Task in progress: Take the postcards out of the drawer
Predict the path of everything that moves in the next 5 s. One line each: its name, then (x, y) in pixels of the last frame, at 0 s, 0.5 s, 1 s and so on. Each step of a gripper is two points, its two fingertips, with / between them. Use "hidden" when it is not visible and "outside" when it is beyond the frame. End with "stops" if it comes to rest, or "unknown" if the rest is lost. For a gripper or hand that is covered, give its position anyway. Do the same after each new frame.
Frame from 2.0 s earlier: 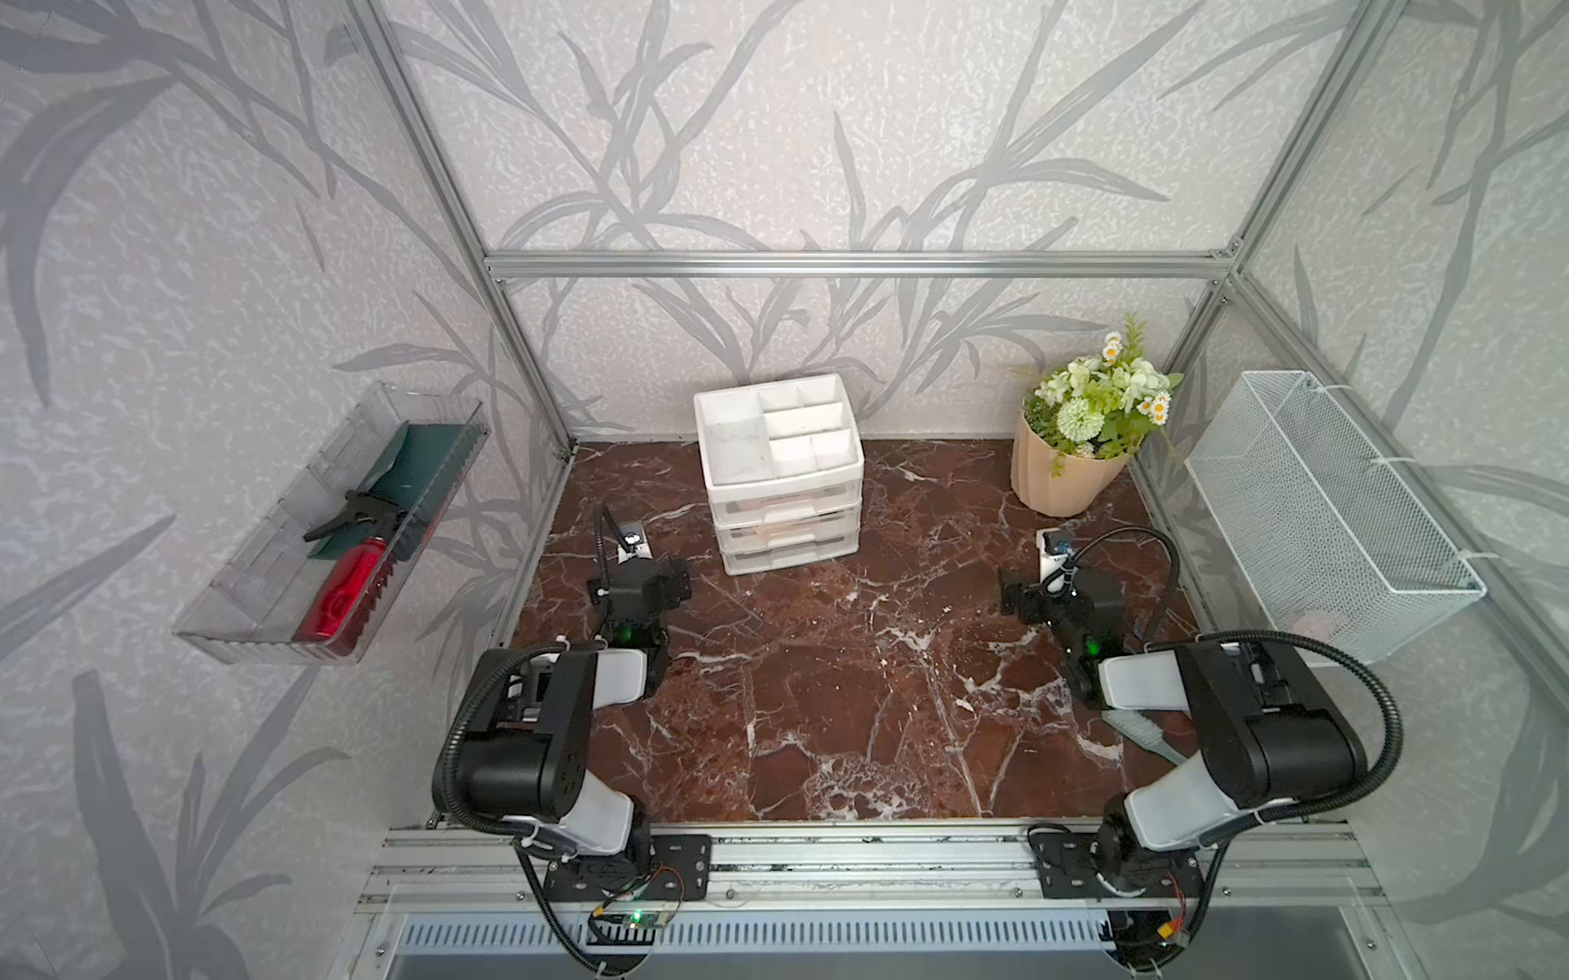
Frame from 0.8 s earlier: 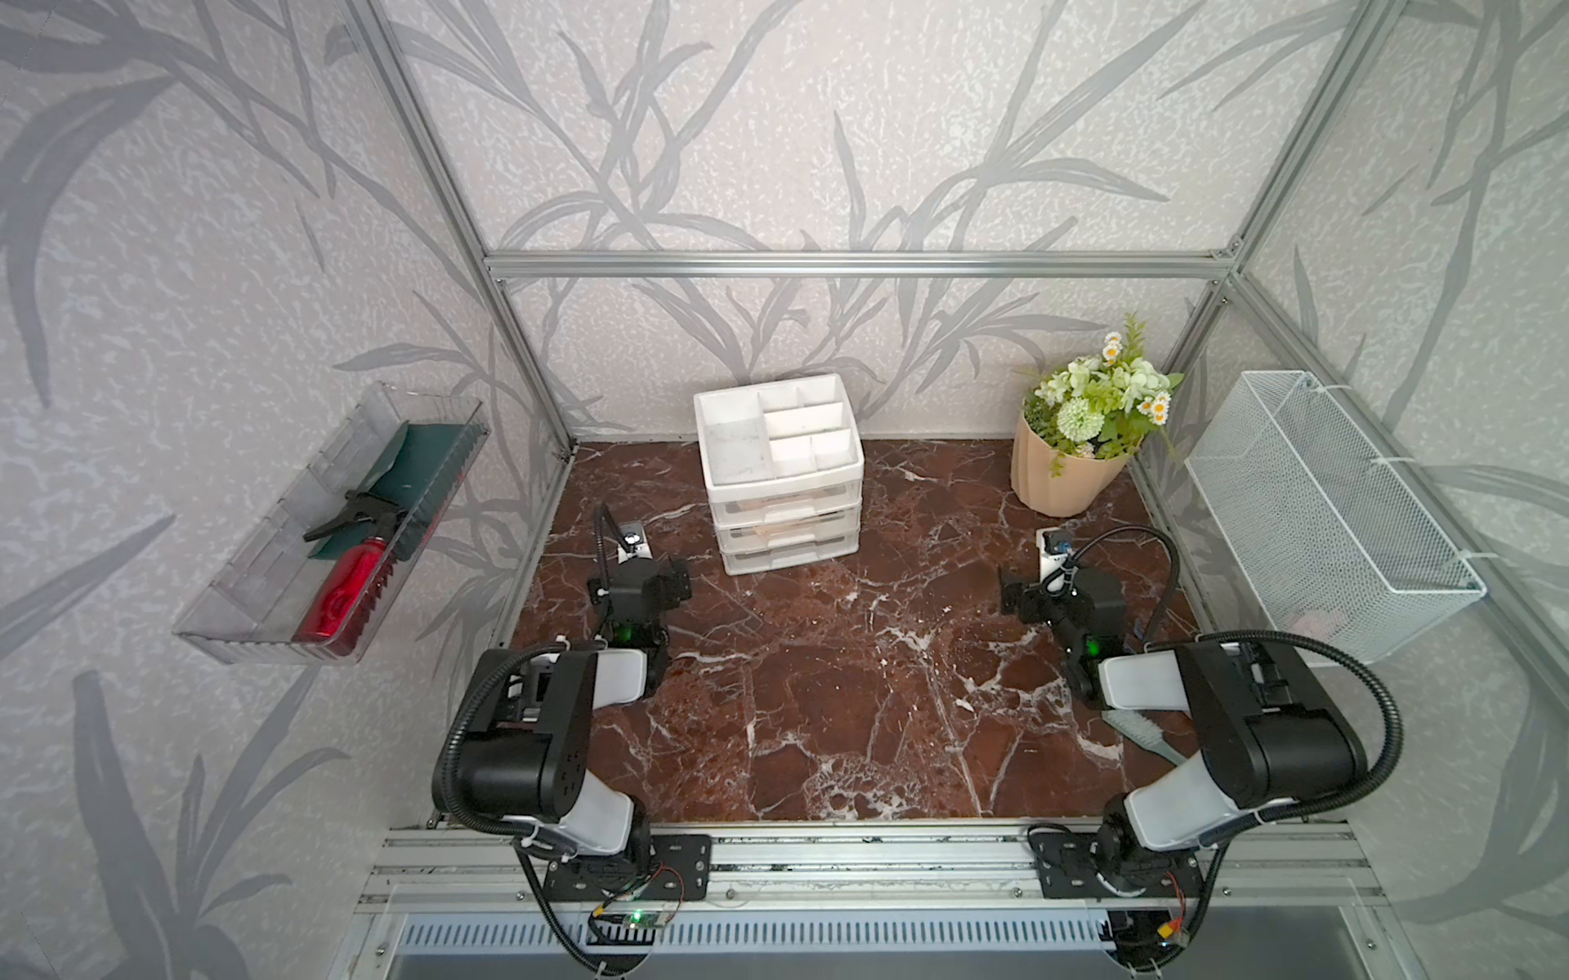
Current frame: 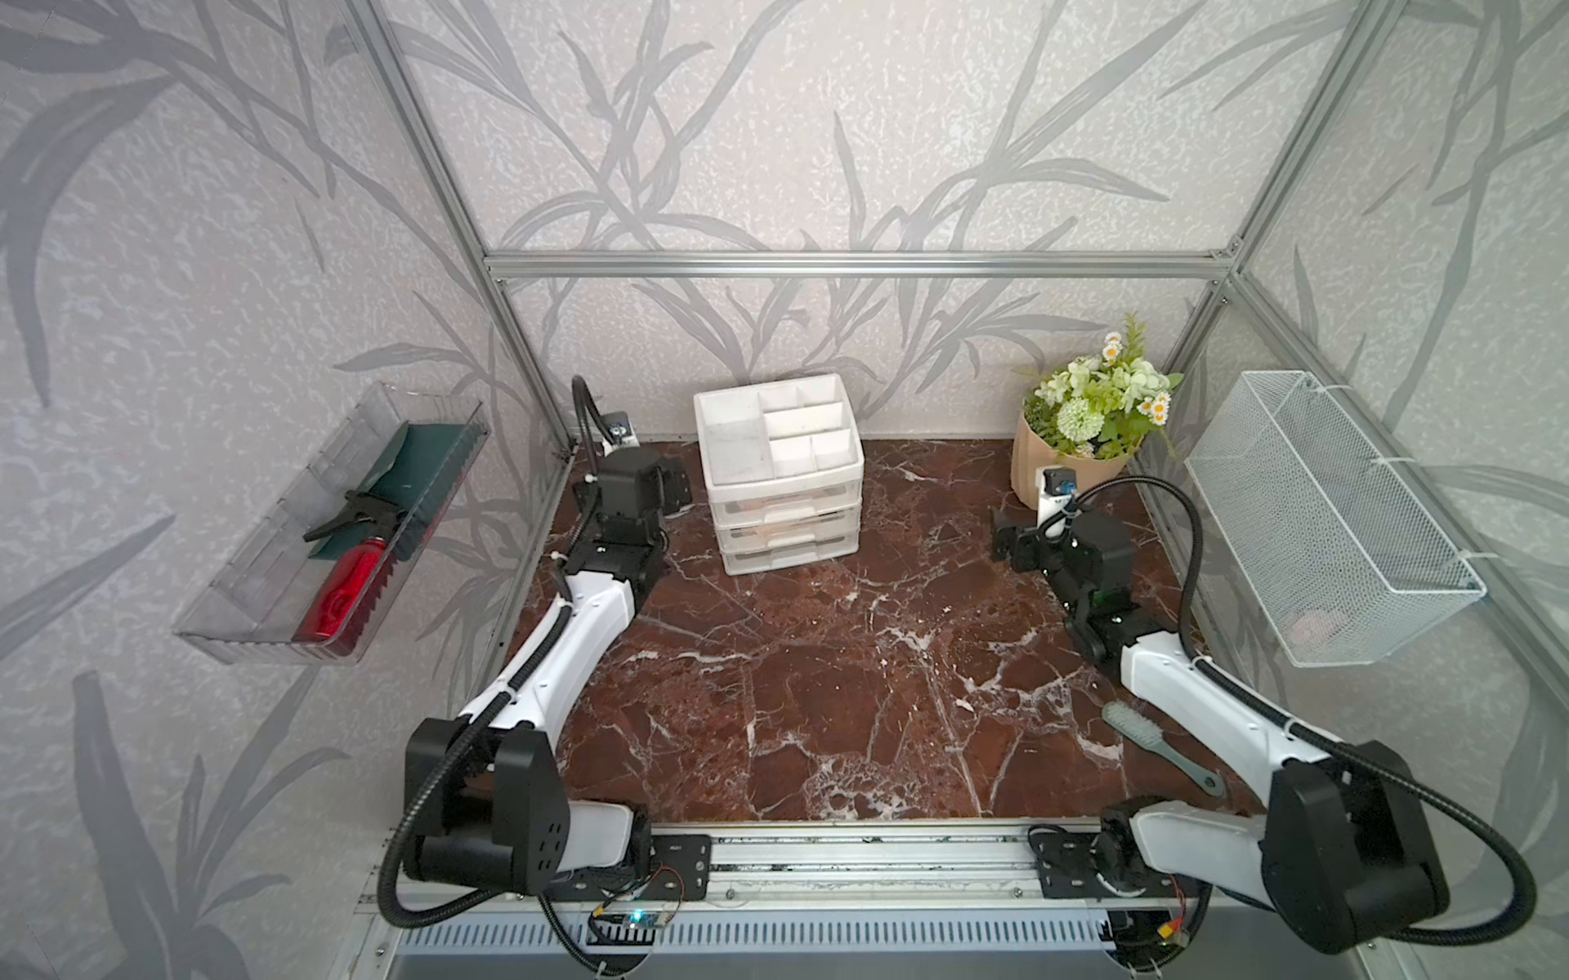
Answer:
robot's left gripper: (596, 475)/(663, 460) (626, 393)/(697, 393) (697, 388)/(737, 398) (721, 385)/(759, 399) (728, 392)/(759, 405) (722, 399)/(757, 413) (712, 373)/(750, 390) (720, 371)/(751, 389) (723, 380)/(749, 396) (723, 386)/(742, 398) (726, 406)/(746, 417)
robot's right gripper: (994, 510)/(1055, 503) (939, 510)/(979, 503) (926, 534)/(965, 527) (940, 541)/(983, 535) (944, 548)/(988, 541) (945, 551)/(991, 544) (945, 552)/(992, 545) (946, 554)/(993, 547) (950, 557)/(998, 551) (947, 555)/(996, 548) (941, 550)/(989, 542)

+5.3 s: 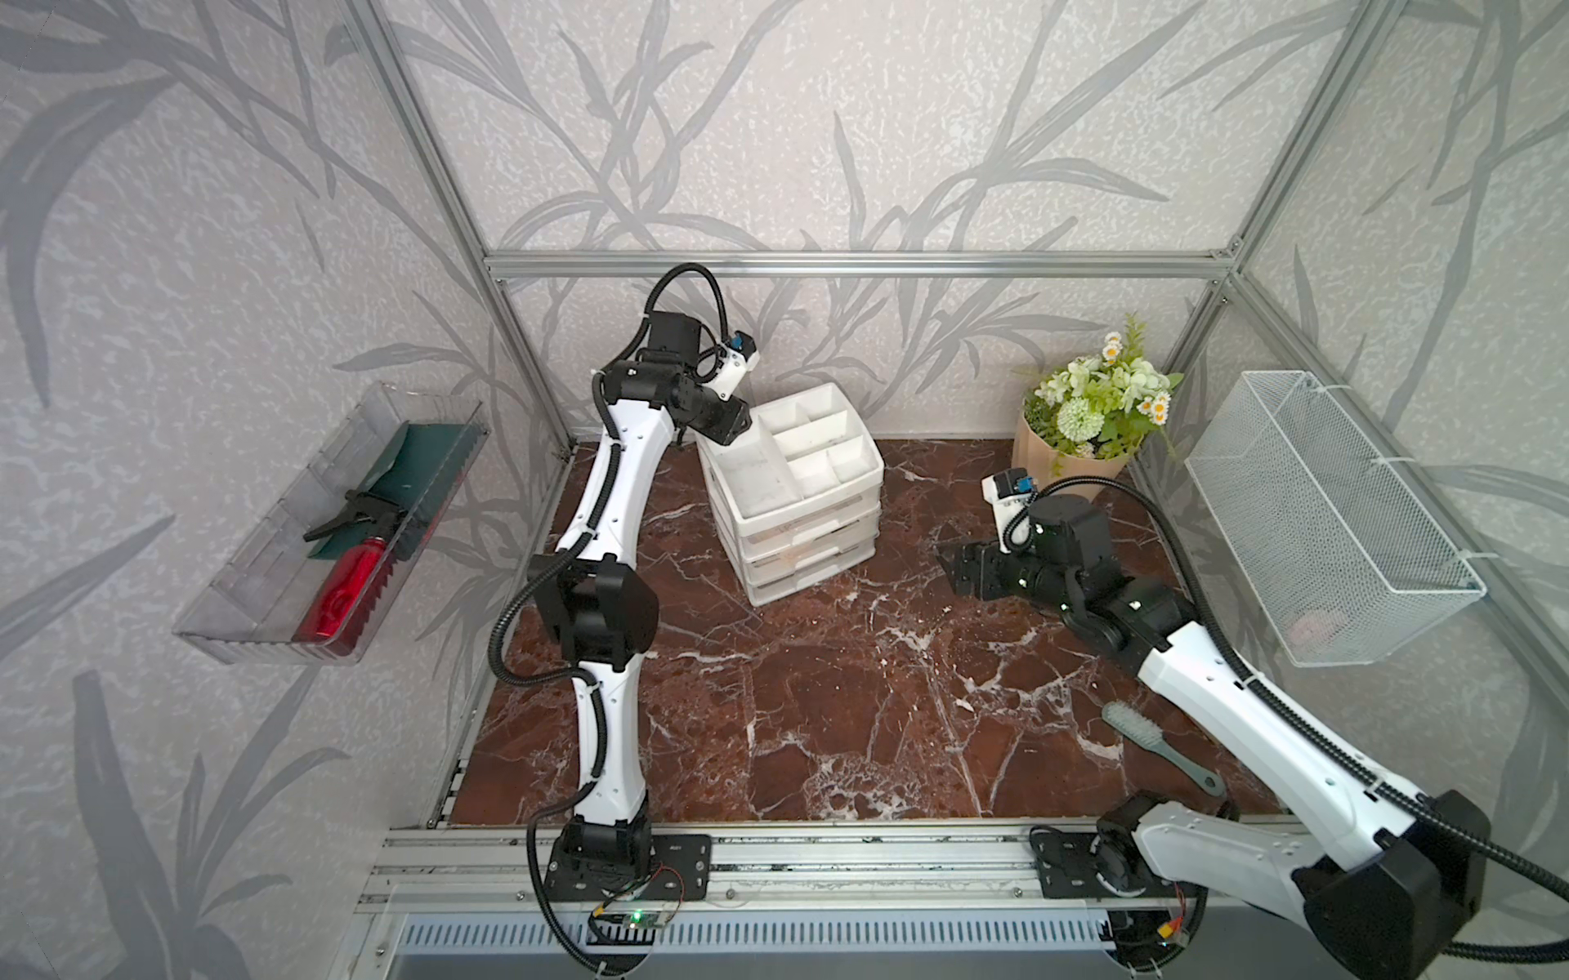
white plastic drawer organizer: (792, 490) (789, 484) (785, 493) (777, 512) (770, 522) stops
clear plastic drawer: (794, 485) (791, 479) (788, 484) (780, 500) (772, 510) stops
robot's left gripper: (729, 413)/(748, 424) (734, 421)/(743, 426) (733, 462)/(738, 464) (723, 493)/(728, 494) (710, 498)/(732, 499) (712, 436)/(734, 437) (719, 448)/(731, 448) stops
robot's right gripper: (937, 552)/(985, 544) (922, 554)/(968, 547) (881, 529)/(920, 528) (861, 521)/(893, 524) (858, 520)/(889, 522) (858, 520)/(889, 522) (855, 516)/(885, 519) (841, 510)/(866, 519) (827, 507)/(845, 521) (822, 498)/(832, 517) (822, 491)/(824, 514)

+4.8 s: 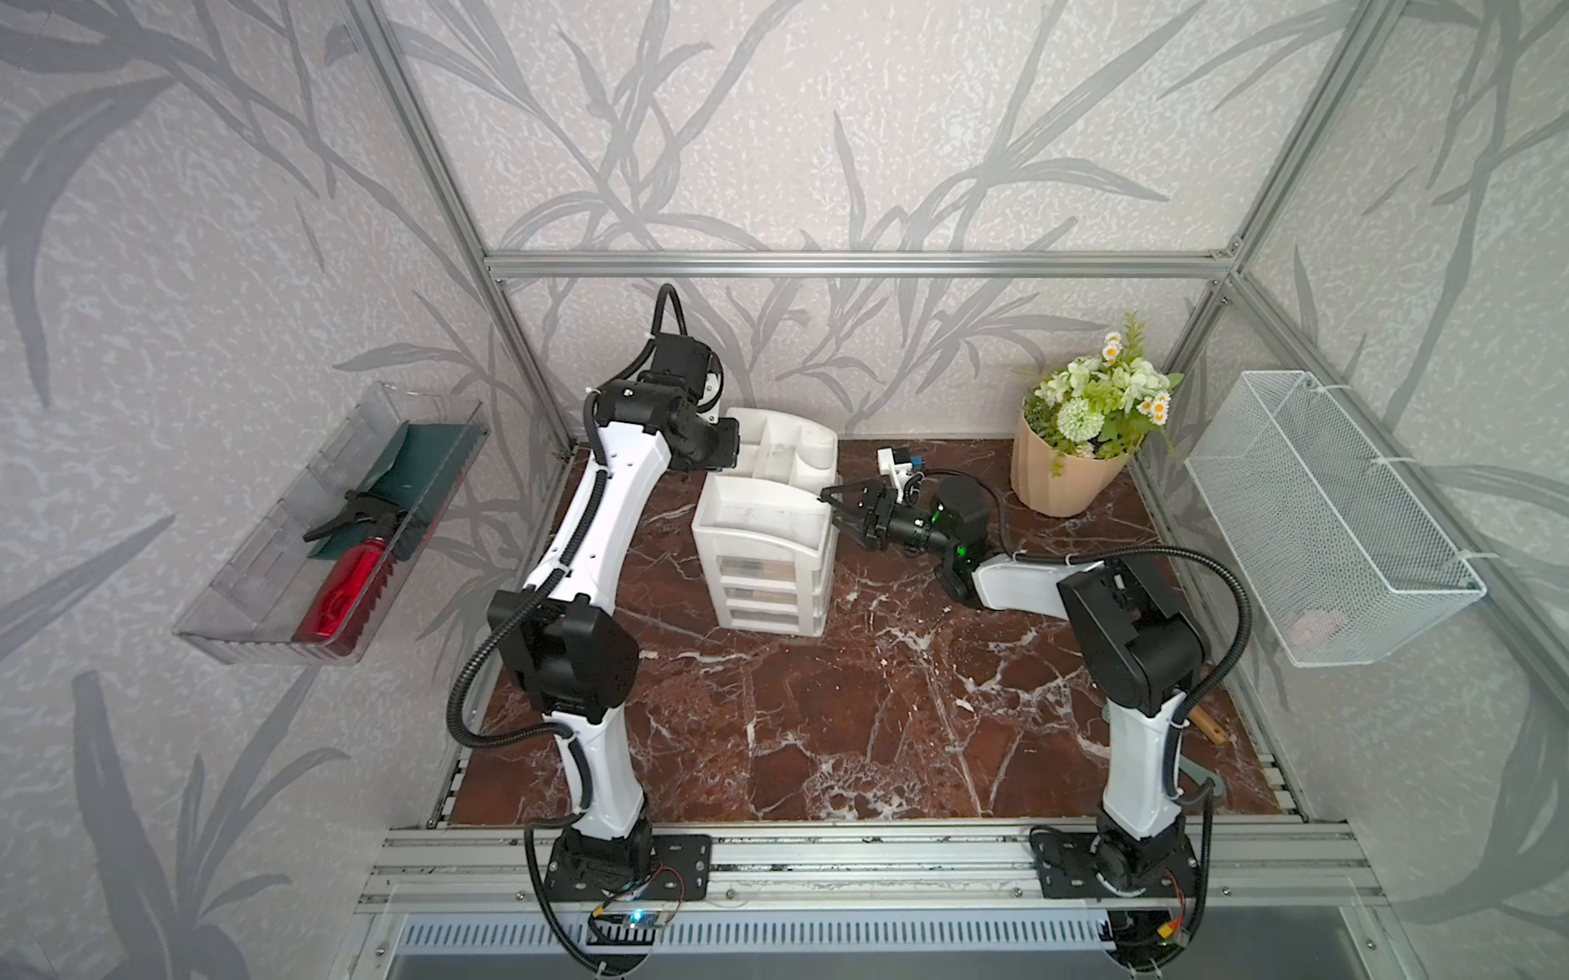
white plastic drawer organizer: (767, 522) (765, 522) (764, 522) (762, 525) (761, 529) (761, 532) (759, 535) (758, 538) (750, 540) (741, 542) (732, 544)
clear plastic drawer: (770, 510) (767, 510) (767, 510) (767, 513) (775, 515) (784, 518) (800, 520) (828, 522) stops
robot's left gripper: (717, 456)/(723, 456) (718, 457)/(723, 457) (717, 457)/(722, 458) (710, 460)/(715, 461) (704, 463)/(710, 463) (699, 467)/(704, 467) (694, 473)/(700, 474) (691, 477)/(696, 477) (689, 476)/(695, 476) (678, 469)/(684, 470) (669, 478)/(675, 478)
robot's right gripper: (823, 493)/(828, 514) (825, 490)/(823, 515) (826, 490)/(822, 515) (826, 488)/(820, 517) (828, 484)/(821, 514) (839, 483)/(832, 514) (866, 485)/(857, 515) (899, 486)/(888, 515) (905, 489)/(894, 518) (912, 487)/(900, 514) (887, 497)/(886, 518)

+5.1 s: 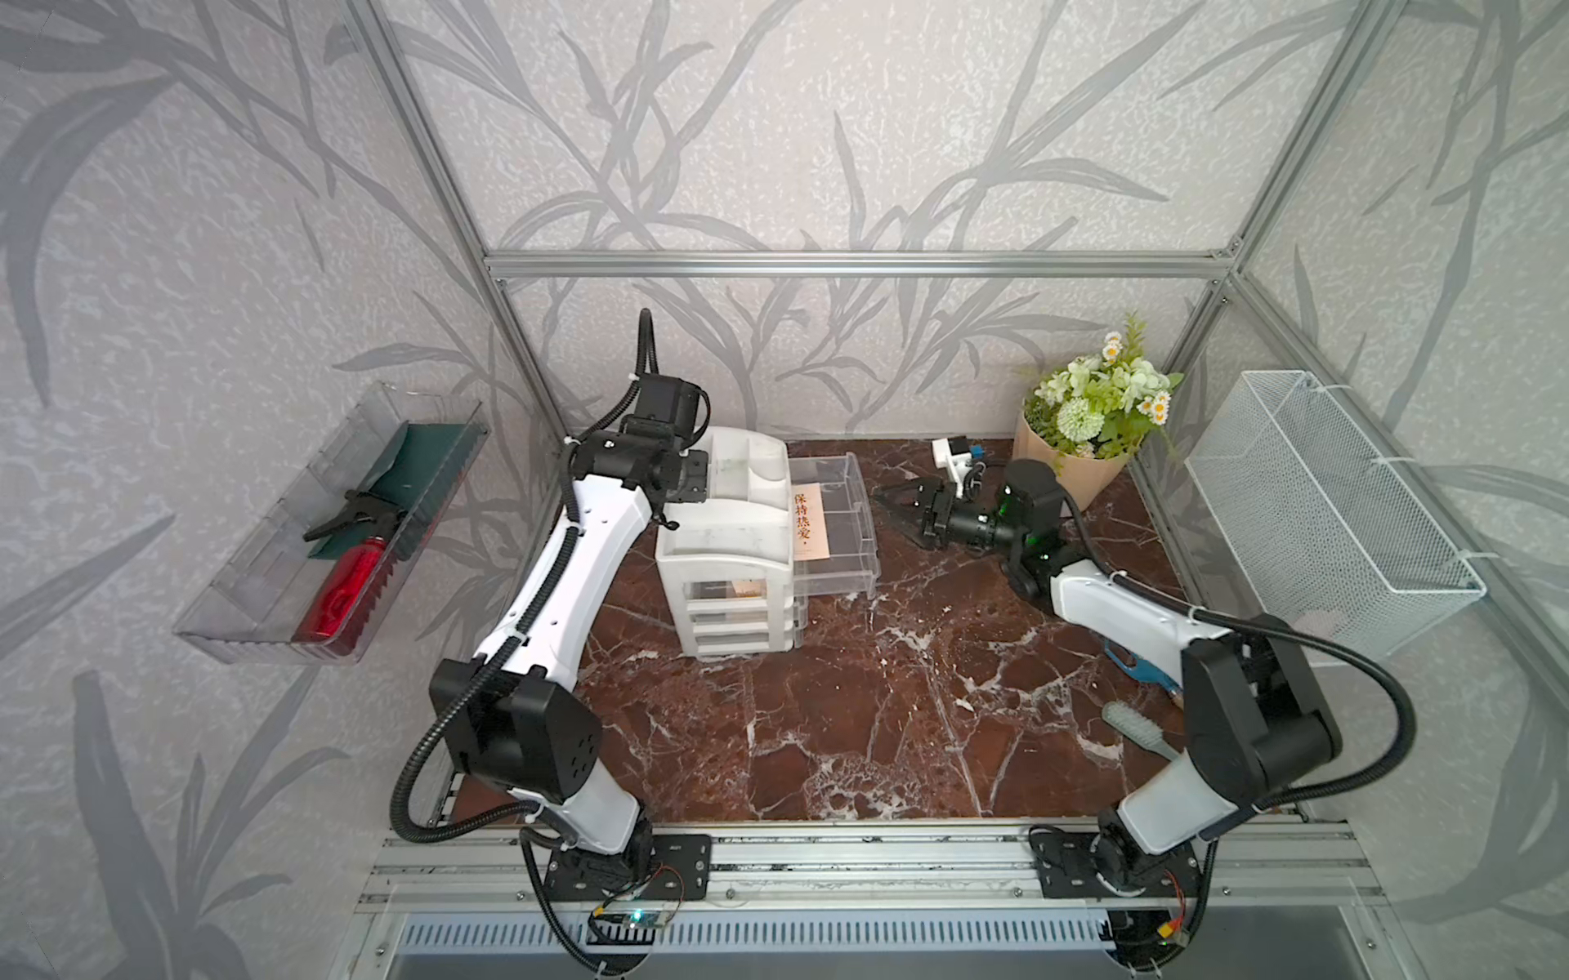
robot's right gripper: (873, 494)/(879, 512) (843, 505)/(872, 508) (813, 501)/(841, 499) (806, 506)/(835, 502) (803, 513)/(834, 510) (805, 518)/(836, 514) (795, 516)/(823, 515) (789, 512)/(813, 514) (786, 514)/(806, 517) (792, 511)/(813, 514) (801, 512)/(829, 512)

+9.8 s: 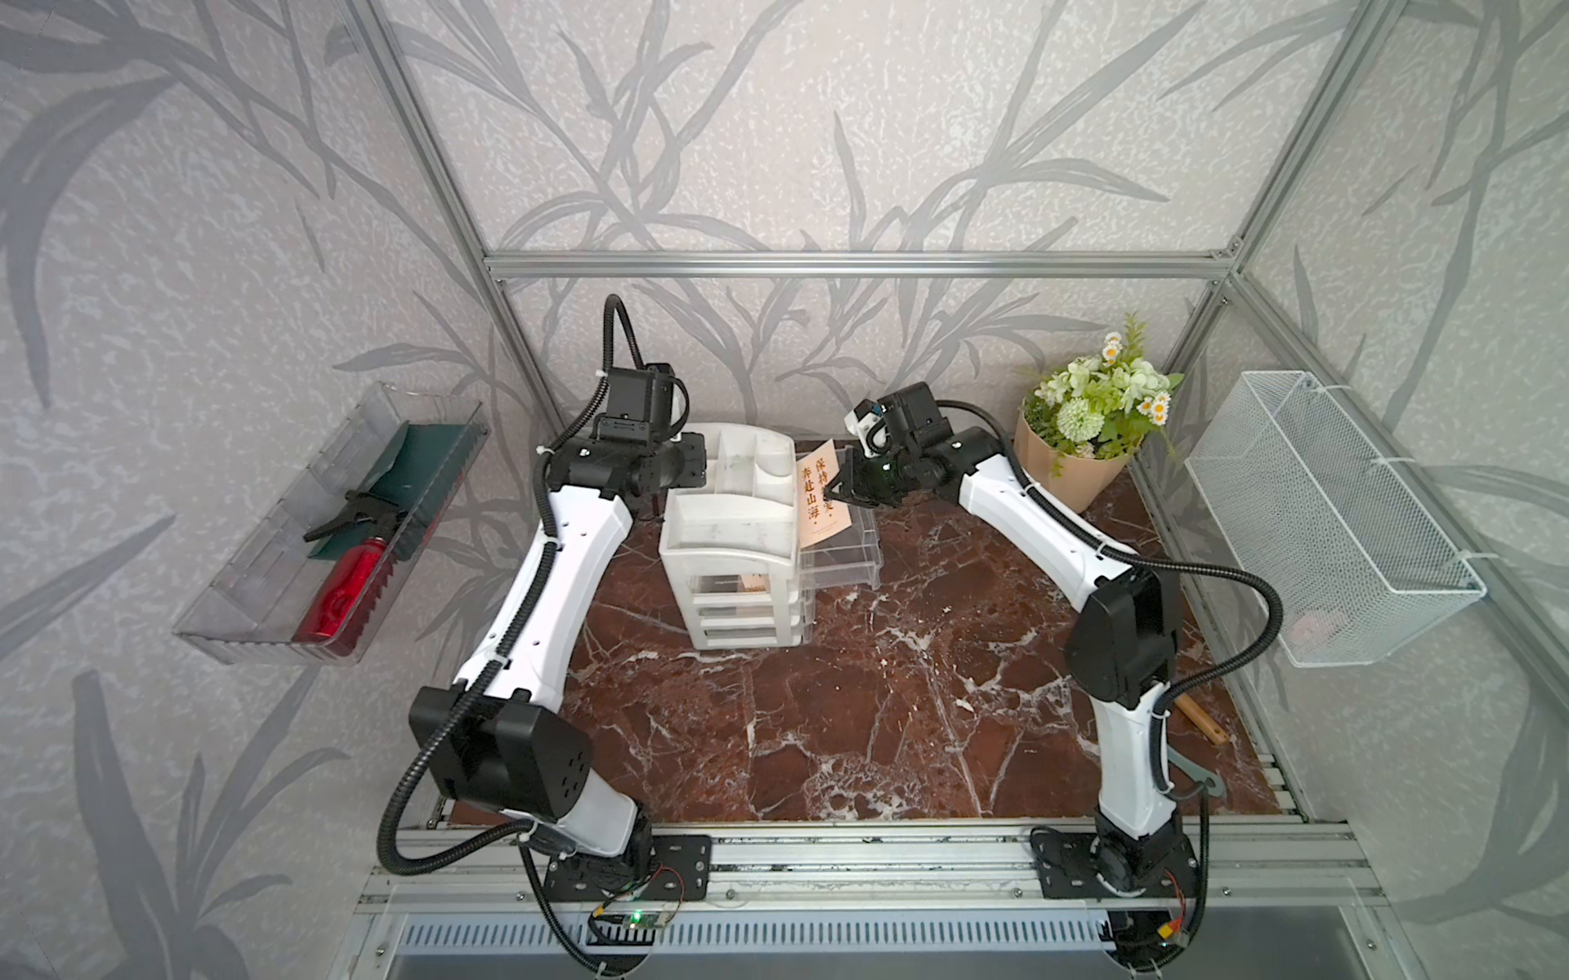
peach postcard with red characters: (819, 495) (865, 473) (861, 499) (862, 513) (858, 514) (861, 511) (867, 503) (868, 502) (868, 495) (854, 466) (848, 439)
robot's left gripper: (670, 456)/(692, 456) (686, 439)/(708, 439) (778, 454)/(799, 459) (812, 475)/(831, 484) (814, 477)/(835, 490) (808, 473)/(832, 486) (811, 473)/(834, 486) (830, 479)/(838, 484) (834, 478)/(835, 479) (823, 448)/(824, 449) (824, 432)/(825, 433)
robot's right gripper: (826, 492)/(828, 492) (871, 475)/(873, 475) (870, 496)/(870, 496) (869, 516)/(869, 515) (864, 515)/(864, 514) (873, 511)/(874, 510) (877, 503)/(877, 502) (876, 506)/(876, 506) (875, 503)/(875, 498) (889, 474)/(895, 479) (877, 460)/(880, 471)

